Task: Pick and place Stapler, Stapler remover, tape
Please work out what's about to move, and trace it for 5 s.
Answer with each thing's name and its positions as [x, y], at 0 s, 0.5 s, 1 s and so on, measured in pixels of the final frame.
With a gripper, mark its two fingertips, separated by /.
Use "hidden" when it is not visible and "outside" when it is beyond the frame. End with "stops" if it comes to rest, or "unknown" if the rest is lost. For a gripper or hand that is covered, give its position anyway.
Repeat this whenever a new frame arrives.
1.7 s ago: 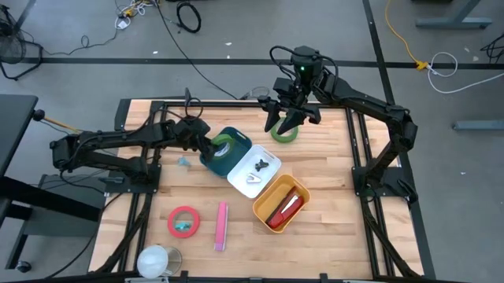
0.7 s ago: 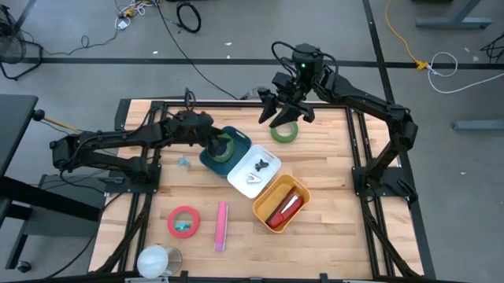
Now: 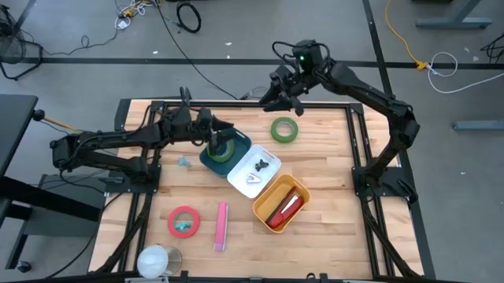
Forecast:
robot's left gripper: [234, 126]/[237, 135] [234, 125]/[237, 135] [231, 115]/[234, 124] stops
robot's right gripper: [264, 111]/[259, 105] [268, 113]/[267, 105] [279, 110]/[279, 101] [286, 114]/[285, 106] [291, 132]/[290, 124] [290, 140]/[288, 132] [288, 141]/[286, 133] [287, 143]/[286, 135] stops

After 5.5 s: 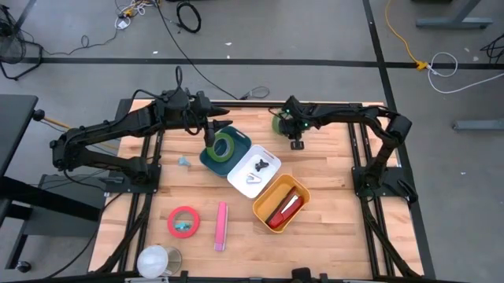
green tape roll: [285, 124] [280, 102] [280, 92] [281, 92] [280, 98] [278, 107] [282, 116] [283, 113] stops
robot's left gripper: [230, 112]/[233, 122] [230, 112]/[233, 122] [230, 112]/[233, 122] [230, 112]/[233, 122] [230, 113]/[233, 122] [230, 113]/[233, 122] [232, 111]/[234, 121] [234, 100]/[236, 110] [234, 97]/[235, 108] [241, 102]/[242, 113] [243, 100]/[244, 115]
robot's right gripper: [286, 136]/[286, 133] [279, 115]/[279, 111] [279, 105]/[280, 101] [279, 108]/[280, 103] [274, 115]/[275, 110] [278, 123]/[278, 118] [288, 133]/[286, 128] [290, 132]/[287, 126] [288, 128]/[286, 123] stops

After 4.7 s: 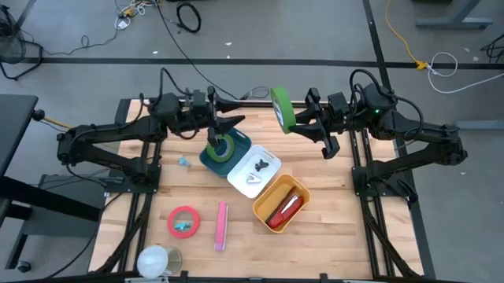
green tape roll: [283, 110] [283, 108] [283, 108] [283, 107] [283, 107] [282, 108] [282, 109] [283, 110] [279, 111] [273, 118] [263, 126]
robot's left gripper: [243, 104]/[244, 116] [250, 94]/[252, 111] [269, 88]/[272, 104] [269, 86]/[274, 100] [274, 86]/[279, 100] [275, 87]/[279, 98] [276, 92]/[278, 98] [277, 93]/[278, 98] [276, 93]/[277, 99] [268, 95]/[269, 101] [257, 113]/[259, 118]
robot's right gripper: [288, 127]/[287, 122] [288, 126]/[286, 120] [287, 125]/[286, 119] [287, 126]/[286, 120] [286, 125]/[285, 119] [285, 126]/[284, 120] [285, 127]/[284, 121] [286, 130]/[284, 119] [299, 128]/[296, 111] [307, 121]/[305, 104] [302, 125]/[300, 111]

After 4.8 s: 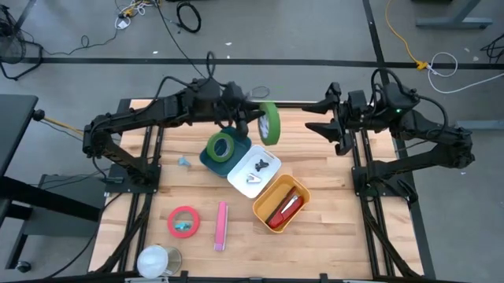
green tape roll: [269, 123] [253, 129] [237, 134] [230, 137] [223, 139] [222, 141] [228, 143] [231, 146] stops
robot's left gripper: [263, 107]/[264, 113] [242, 118]/[245, 123] [225, 122]/[229, 126] [218, 126]/[222, 130] [211, 130]/[215, 134] [211, 130]/[216, 135] [212, 128]/[219, 136] [213, 135]/[220, 143] [210, 132]/[217, 140] [200, 137]/[205, 146] [216, 144]/[220, 154]
robot's right gripper: [305, 124]/[302, 109] [299, 126]/[297, 113] [292, 129]/[290, 116] [287, 131]/[286, 119] [287, 132]/[286, 120] [287, 132]/[286, 120] [287, 133]/[286, 120] [287, 134]/[286, 122] [287, 135]/[286, 122] stops

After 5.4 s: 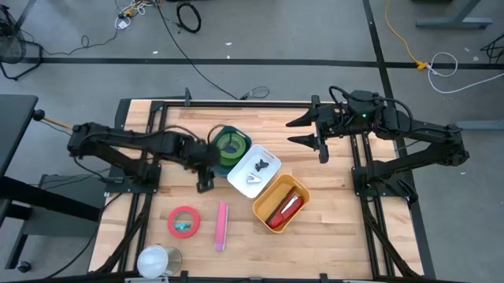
robot's left gripper: [214, 168]/[216, 177] [205, 192]/[204, 202] [202, 198]/[200, 209] [196, 204]/[194, 215] [189, 203]/[187, 213] [188, 207]/[185, 217] [189, 206]/[186, 216] [188, 206]/[185, 215] [188, 207]/[185, 217] stops

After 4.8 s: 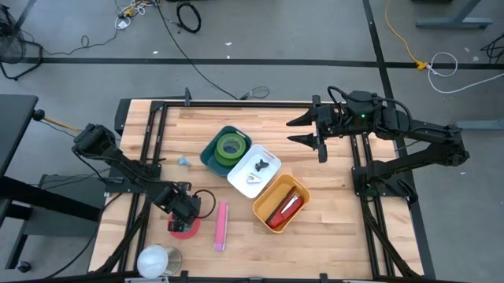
red tape roll: [184, 223] [184, 225] [189, 222] [197, 213] [209, 187] [215, 164] [219, 150] [222, 150] [226, 147] [229, 143] [230, 143]
robot's left gripper: [188, 209]/[187, 215] [188, 211]/[187, 216] [187, 209]/[186, 214] [201, 201]/[201, 206] [213, 176]/[213, 180] [214, 150]/[215, 155] [220, 133]/[221, 137] [223, 138]/[223, 142] [222, 132]/[224, 136] [223, 133]/[225, 136] [221, 131]/[227, 138]

